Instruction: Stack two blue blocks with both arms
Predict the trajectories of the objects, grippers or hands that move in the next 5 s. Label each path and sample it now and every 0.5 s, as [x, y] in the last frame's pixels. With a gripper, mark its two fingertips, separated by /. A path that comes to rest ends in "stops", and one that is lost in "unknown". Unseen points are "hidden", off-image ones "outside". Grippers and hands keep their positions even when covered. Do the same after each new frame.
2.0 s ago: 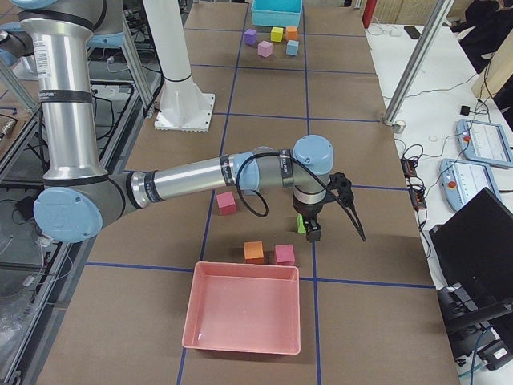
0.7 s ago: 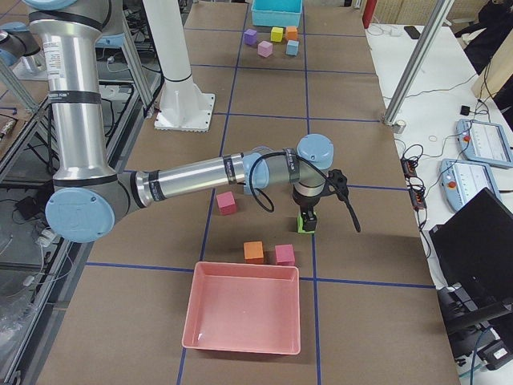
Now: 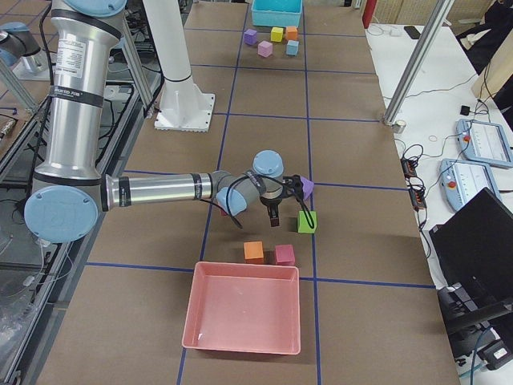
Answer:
light blue block: hidden hidden hidden hidden hidden [250, 176] [250, 176] [250, 176] [250, 176] [250, 175] [256, 159]
robot's right gripper: [272, 201]/[276, 222] [258, 198]/[259, 218] [252, 181]/[251, 200] [254, 178]/[254, 199] [270, 160]/[269, 179] [267, 159]/[266, 177] [258, 165]/[257, 182] [252, 164]/[251, 181] [250, 166]/[249, 182] [250, 169]/[249, 182] [252, 165]/[252, 175]

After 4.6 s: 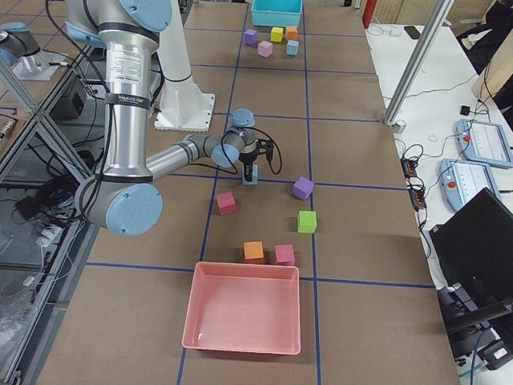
light blue block: [250, 175] [258, 154] [265, 133] [271, 122] [275, 114] [279, 109] [278, 110] [278, 112] [277, 112] hidden hidden
robot's left gripper: outside outside outside outside outside outside outside outside outside [303, 8]/[301, 14] [304, 24]/[302, 30]
robot's right gripper: [250, 170]/[250, 181] [254, 160]/[254, 171] [266, 127]/[266, 137] [270, 112]/[269, 121] [274, 105]/[273, 113] [279, 106]/[279, 113] [278, 107]/[278, 114] [278, 104]/[277, 116] [288, 106]/[289, 119] [305, 118]/[308, 134] [324, 156]/[330, 176]

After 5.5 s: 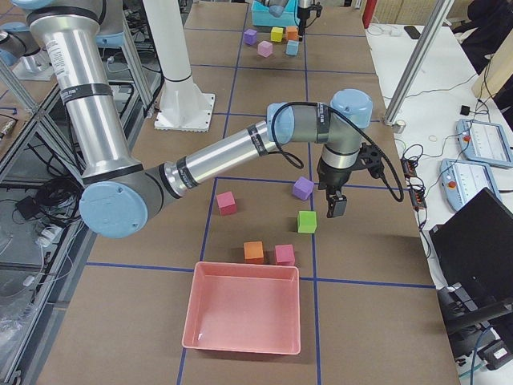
light blue block: [293, 48] [293, 48] [293, 48] [293, 48] [293, 48] [295, 48] [296, 50] [283, 71] [275, 87] [274, 98] [276, 101]
robot's left gripper: [302, 33]/[300, 39] [299, 40]/[297, 47] [297, 43]/[294, 50] [295, 46]/[293, 52] [295, 48]/[294, 52] [296, 50]/[295, 54] [300, 48]/[300, 53] [287, 73]/[288, 78] [275, 94]/[277, 100] [277, 100]/[279, 106] [280, 99]/[281, 106]
robot's right gripper: [322, 188]/[331, 214] [316, 203]/[324, 231] stops

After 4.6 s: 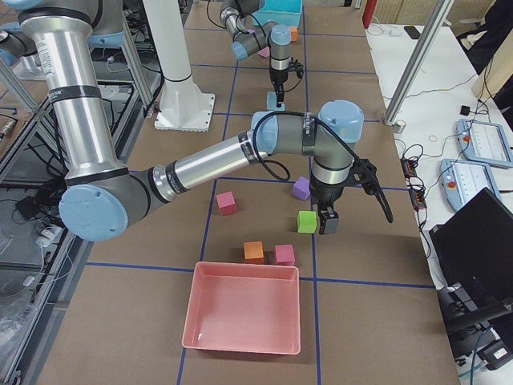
robot's left gripper: [278, 100]/[279, 106] [281, 99]/[281, 106] [282, 99]/[282, 106] [282, 100]/[282, 107] [282, 99]/[282, 108] [287, 87]/[288, 98] [314, 44]/[312, 53] [319, 9]/[315, 16] outside/[310, 3] outside/[306, 1] outside/[305, 1]
robot's right gripper: [315, 204]/[323, 232] [315, 205]/[322, 233] [315, 205]/[322, 233] [315, 205]/[322, 233] [314, 206]/[322, 234] [314, 206]/[322, 234] [313, 207]/[320, 236] [312, 209]/[318, 237] stops

